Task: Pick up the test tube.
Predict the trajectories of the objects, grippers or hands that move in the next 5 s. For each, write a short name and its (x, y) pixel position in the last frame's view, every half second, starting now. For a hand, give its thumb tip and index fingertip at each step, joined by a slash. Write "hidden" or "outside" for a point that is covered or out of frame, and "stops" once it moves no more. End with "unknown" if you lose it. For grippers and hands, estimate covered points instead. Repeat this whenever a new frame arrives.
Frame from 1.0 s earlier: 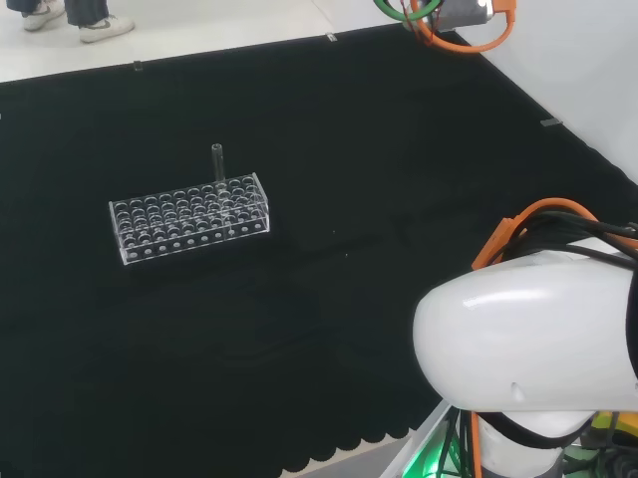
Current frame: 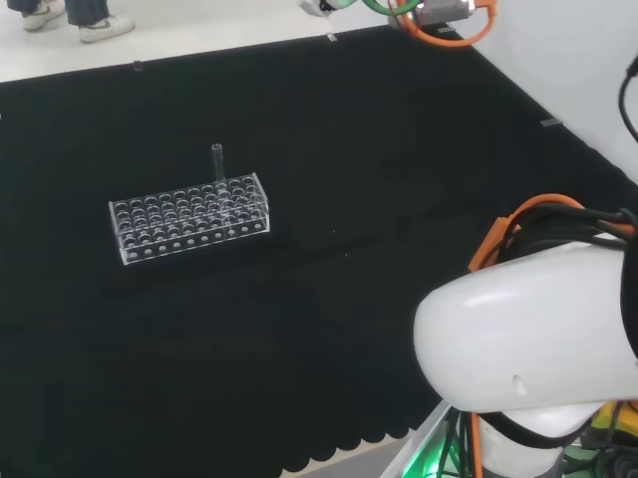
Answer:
robot hand: (310, 8)/(315, 0) (275, 29)/(279, 1) (239, 51)/(242, 1) (218, 86)/(220, 34) (209, 120)/(209, 74) (211, 148)/(211, 110) (208, 164)/(207, 129) (212, 167)/(210, 137) (217, 167)/(215, 143) (217, 166)/(213, 146) (218, 165)/(210, 150)

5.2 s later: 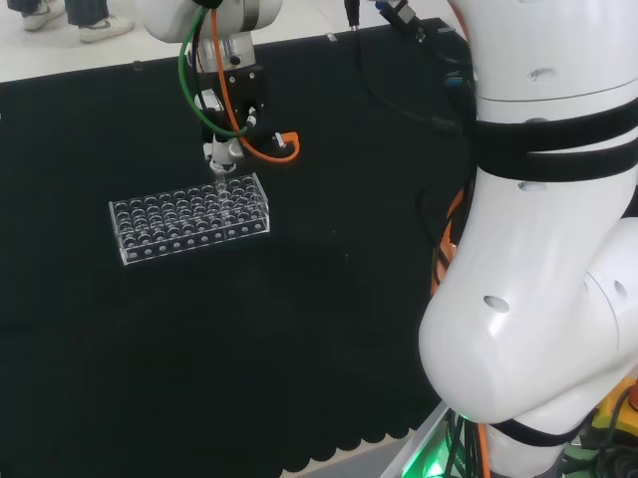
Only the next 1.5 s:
clear test tube: (223, 189) (220, 185) (217, 157) (213, 130)
robot hand: (220, 165)/(210, 152) (216, 160)/(204, 147) (214, 139)/(202, 125) (212, 117)/(199, 103)

